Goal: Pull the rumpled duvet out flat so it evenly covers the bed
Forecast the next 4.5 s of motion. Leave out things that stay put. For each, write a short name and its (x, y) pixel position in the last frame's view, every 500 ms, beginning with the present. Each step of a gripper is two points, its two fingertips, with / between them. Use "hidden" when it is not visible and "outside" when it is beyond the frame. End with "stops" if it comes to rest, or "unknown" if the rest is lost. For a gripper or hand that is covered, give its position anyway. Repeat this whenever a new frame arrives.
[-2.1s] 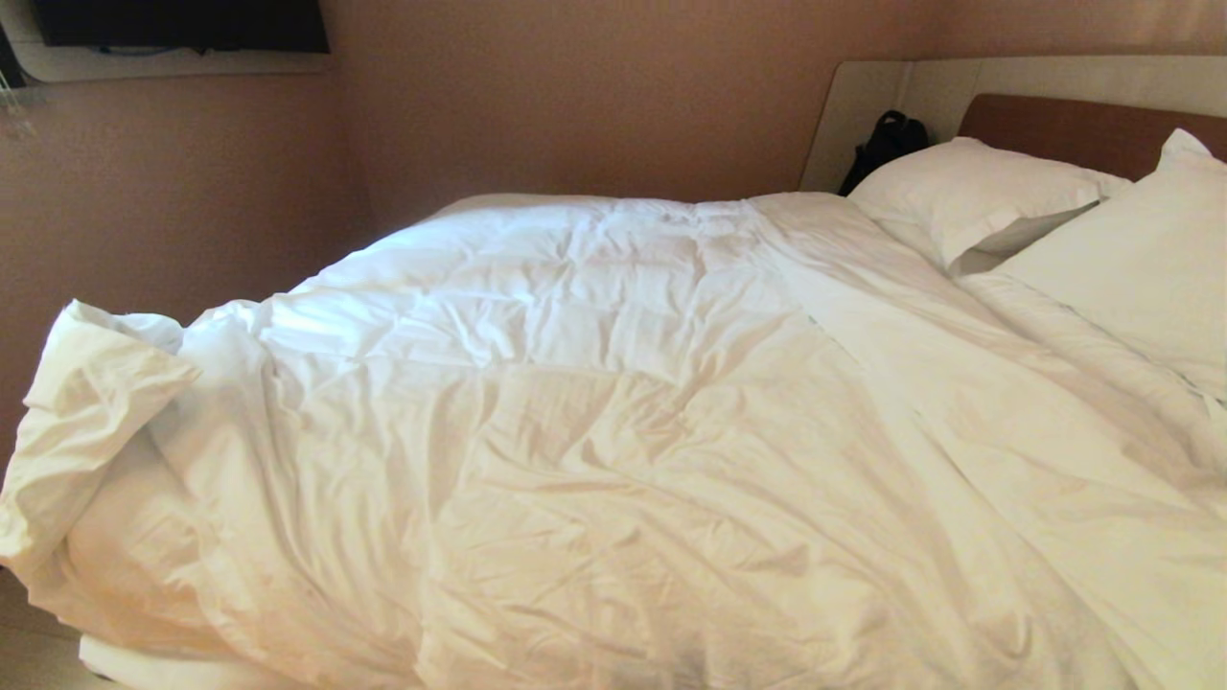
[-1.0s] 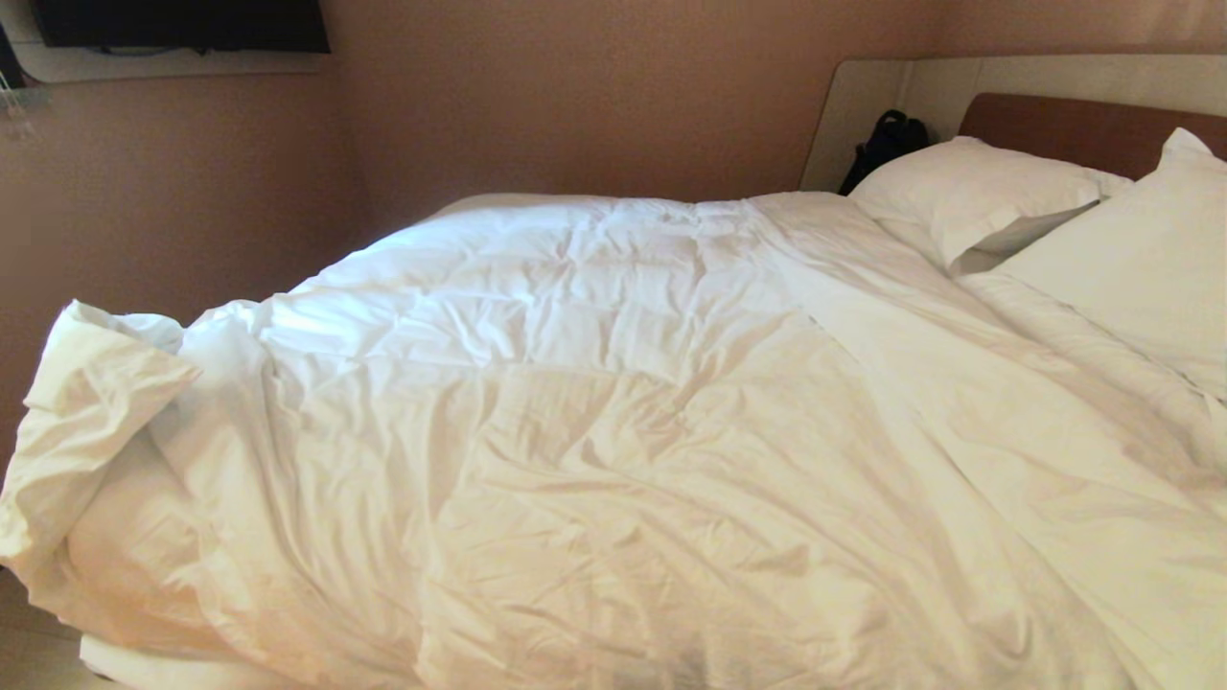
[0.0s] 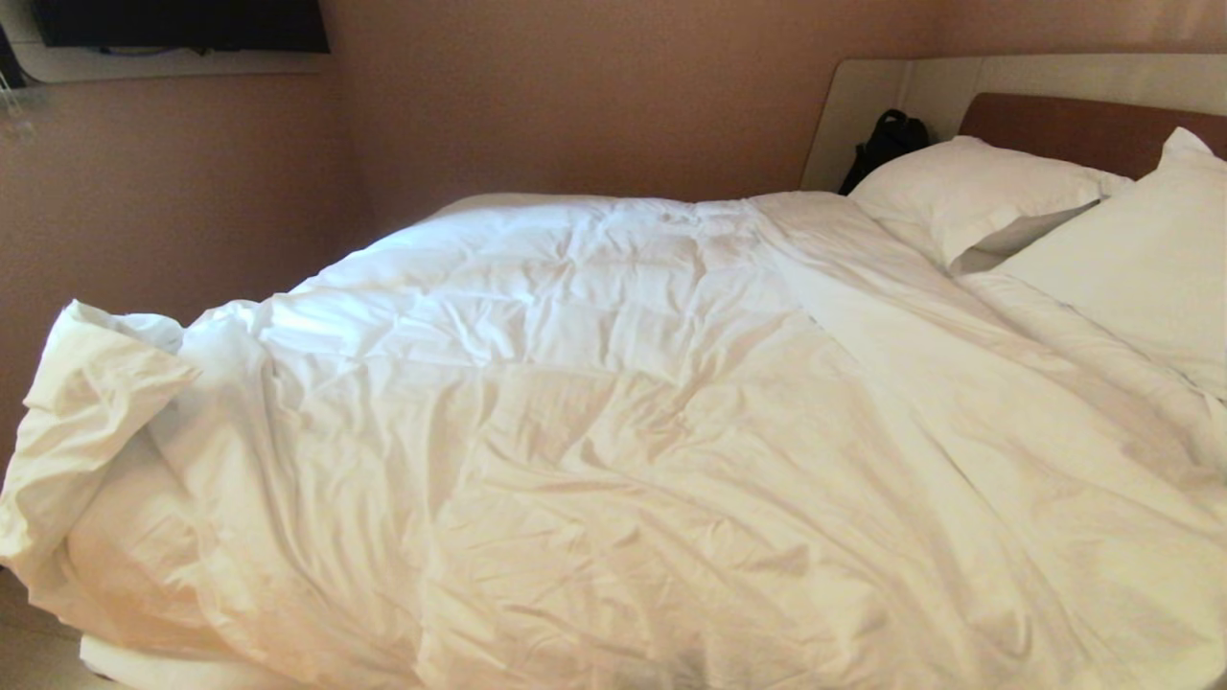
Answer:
robot's right gripper: outside outside outside (1161, 563)/(1162, 563) (1050, 608)/(1051, 608) (1037, 566)/(1037, 566) (1063, 545)/(1130, 535) (1043, 560)/(1147, 539) (1016, 557)/(1129, 533) (1014, 555)/(1131, 531)

